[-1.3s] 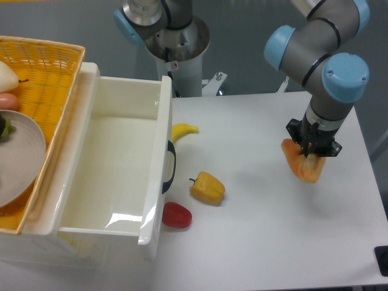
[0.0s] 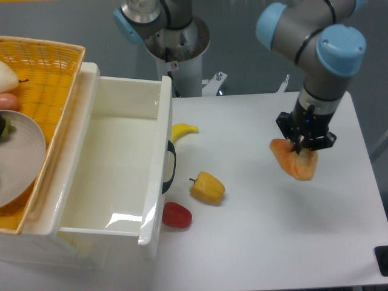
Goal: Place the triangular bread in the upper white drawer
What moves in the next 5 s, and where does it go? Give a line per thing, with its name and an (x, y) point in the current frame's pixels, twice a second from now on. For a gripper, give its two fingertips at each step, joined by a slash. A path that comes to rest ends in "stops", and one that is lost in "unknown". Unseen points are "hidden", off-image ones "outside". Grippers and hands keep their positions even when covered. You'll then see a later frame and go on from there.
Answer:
triangular bread: (294, 159) (259, 156) (207, 143) (156, 140) (135, 147) (121, 155) (108, 163) (130, 192) stops
gripper: (296, 150)/(296, 150) (260, 148)/(260, 148) (207, 134)/(207, 134) (155, 127)/(155, 127) (127, 144)/(127, 144) (107, 149)/(107, 149) (113, 158)/(104, 147) (127, 164)/(105, 137) (161, 163)/(132, 137) (228, 155)/(191, 136) (281, 170)/(245, 156)

